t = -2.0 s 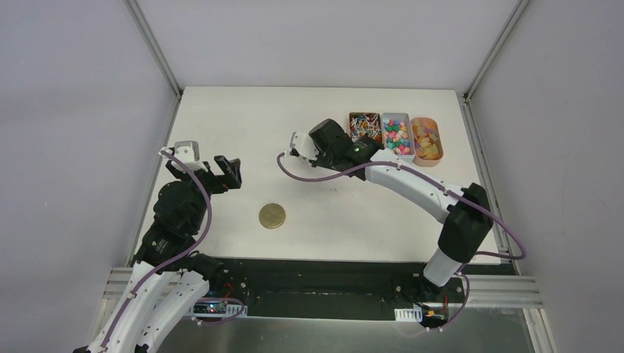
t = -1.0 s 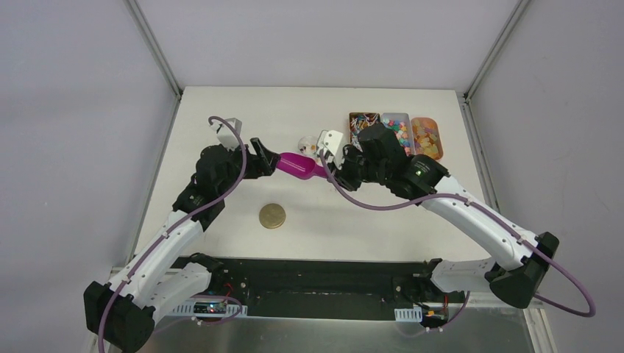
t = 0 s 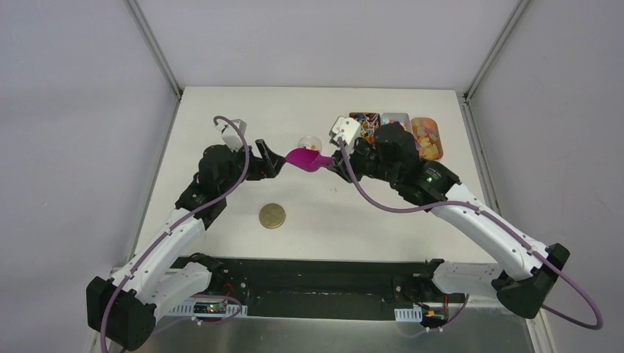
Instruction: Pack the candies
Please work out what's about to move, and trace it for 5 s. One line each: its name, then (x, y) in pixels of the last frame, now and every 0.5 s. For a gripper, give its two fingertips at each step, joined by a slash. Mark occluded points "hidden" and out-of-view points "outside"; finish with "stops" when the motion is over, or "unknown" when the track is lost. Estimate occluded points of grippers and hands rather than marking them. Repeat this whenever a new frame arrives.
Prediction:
magenta plastic scoop: (313, 161) (337, 153) (360, 146) (369, 144) (369, 146) (369, 147) (368, 146) (368, 145) (370, 145) (366, 141) (359, 136)
robot's left gripper: (265, 159)/(285, 158) (241, 148)/(268, 150) (231, 151)/(260, 153) (230, 151)/(259, 153) (229, 151)/(259, 153) (229, 151)/(259, 153) (229, 151)/(259, 153) (229, 151)/(259, 153) (227, 151)/(257, 152) (224, 152)/(254, 152) (215, 151)/(246, 150)
robot's right gripper: (329, 164)/(332, 158) (365, 145)/(370, 142) (375, 142)/(380, 139) (371, 145)/(375, 142) (370, 148)/(375, 145) (372, 157)/(376, 155) (372, 156)/(377, 154) (371, 154)/(376, 152) (378, 158)/(383, 156) (379, 150)/(384, 147) (379, 148)/(384, 144)

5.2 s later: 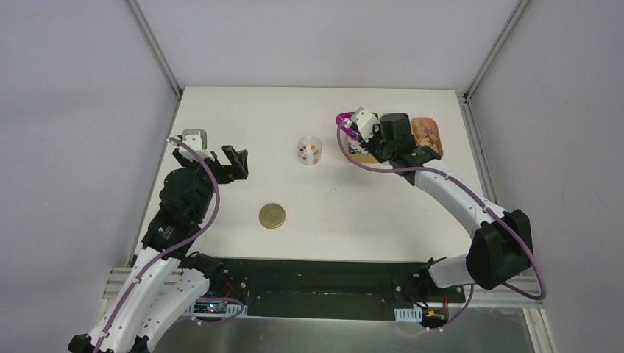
magenta plastic scoop: (356, 134) (337, 141) (330, 144) (330, 146) hidden (331, 145) (324, 144) (309, 146) (303, 156) (305, 162) (310, 166)
robot's left gripper: (214, 151)/(245, 150) (212, 151)/(243, 149) (211, 151)/(242, 149) (210, 151)/(242, 149) (209, 151)/(240, 149) (208, 151)/(240, 149) (202, 152)/(234, 147) (227, 152)/(252, 150) (261, 149)/(277, 147) (269, 152)/(283, 150) (271, 157)/(283, 156)
robot's right gripper: (373, 146)/(377, 142) (357, 151)/(359, 146) (351, 154)/(352, 148) (350, 153)/(351, 147) (347, 152)/(348, 146) (346, 150)/(346, 145) (344, 151)/(344, 145) (337, 158)/(339, 153) (327, 173)/(331, 167) (328, 176)/(331, 170) (329, 171)/(332, 165)

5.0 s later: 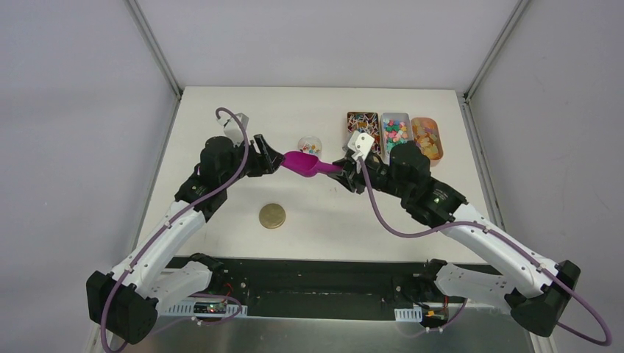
magenta plastic scoop: (310, 166) (353, 147) (374, 140) (373, 144) (368, 145) (367, 146) (367, 147) (368, 147) (370, 145) (372, 143) (369, 138)
robot's left gripper: (270, 157)/(284, 156) (252, 152)/(278, 154) (234, 153)/(263, 156) (228, 152)/(257, 155) (227, 152)/(257, 154) (226, 152)/(256, 154) (226, 153)/(256, 155) (225, 153)/(256, 155) (224, 152)/(254, 154) (220, 152)/(251, 154) (214, 152)/(245, 152)
robot's right gripper: (329, 171)/(333, 165) (361, 146)/(366, 142) (379, 138)/(385, 135) (372, 144)/(377, 141) (369, 146)/(374, 144) (369, 152)/(374, 150) (369, 155)/(374, 153) (373, 155)/(379, 154) (378, 156)/(383, 154) (383, 157)/(388, 155) (383, 152)/(388, 149)

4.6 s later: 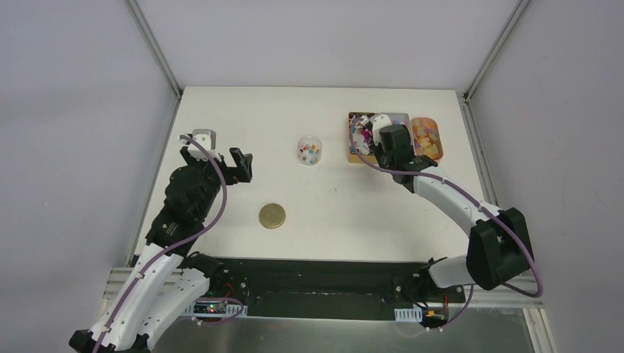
magenta plastic scoop: (372, 142) (369, 138) (360, 134) (347, 139) (336, 144) (328, 147) hidden (324, 145) (318, 150) (309, 162) (312, 169)
robot's left gripper: (219, 152)/(250, 153) (214, 152)/(245, 152) (214, 152)/(245, 152) (214, 152)/(245, 152) (213, 152)/(245, 152) (213, 152)/(245, 152) (211, 152)/(242, 151) (202, 153)/(233, 149) (223, 153)/(249, 151) (257, 149)/(277, 149) (275, 156)/(290, 158)
robot's right gripper: (383, 157)/(389, 154) (383, 153)/(388, 149) (374, 149)/(379, 144) (357, 152)/(360, 147) (346, 155)/(349, 150) (341, 157)/(343, 151) (339, 155)/(340, 150) (339, 153)/(340, 147) (343, 159)/(346, 154) (331, 177)/(334, 171) (331, 181)/(334, 175)

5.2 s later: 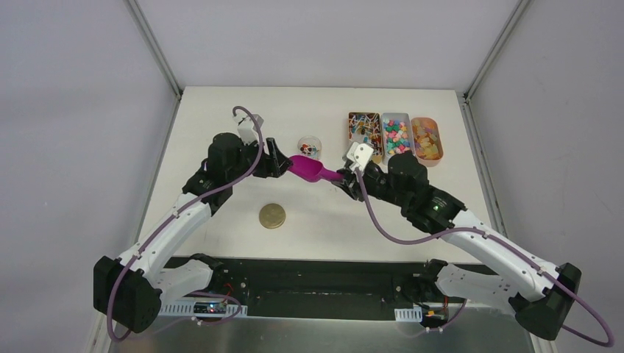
magenta plastic scoop: (315, 171) (328, 164) (373, 153) (419, 145) (431, 150) stops
robot's left gripper: (278, 159)/(292, 161) (276, 160)/(294, 163) (260, 150)/(285, 156) (250, 153)/(276, 160) (247, 152)/(274, 158) stops
robot's right gripper: (333, 179)/(336, 173) (338, 173)/(342, 167) (379, 156)/(385, 152) (426, 145)/(432, 144) (435, 151)/(441, 150) (432, 151)/(438, 150) (431, 155)/(437, 153) (431, 159)/(436, 158) (431, 166)/(437, 165) (434, 165)/(440, 164) (436, 158)/(442, 157)

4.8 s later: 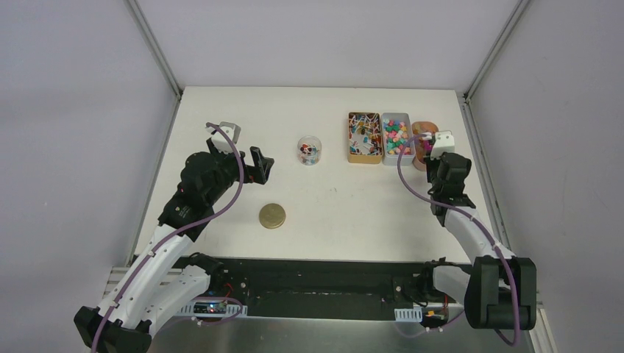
magenta plastic scoop: (431, 154) (418, 146) (404, 137) (380, 133) (350, 144) (338, 146) (330, 147) (329, 146) (330, 145) (354, 135) (377, 126)
robot's left gripper: (245, 152)/(272, 158) (242, 151)/(270, 157) (232, 149)/(261, 153) (225, 149)/(256, 151) (223, 149)/(253, 149) stops
robot's right gripper: (435, 162)/(441, 162) (434, 155)/(441, 154) (423, 147)/(429, 145) (391, 147)/(396, 143) (364, 153)/(367, 148) (351, 151)/(353, 145) (338, 153)/(340, 147) (339, 153)/(340, 147) (340, 152)/(341, 147) (347, 145)/(348, 139) (392, 137)/(396, 132)

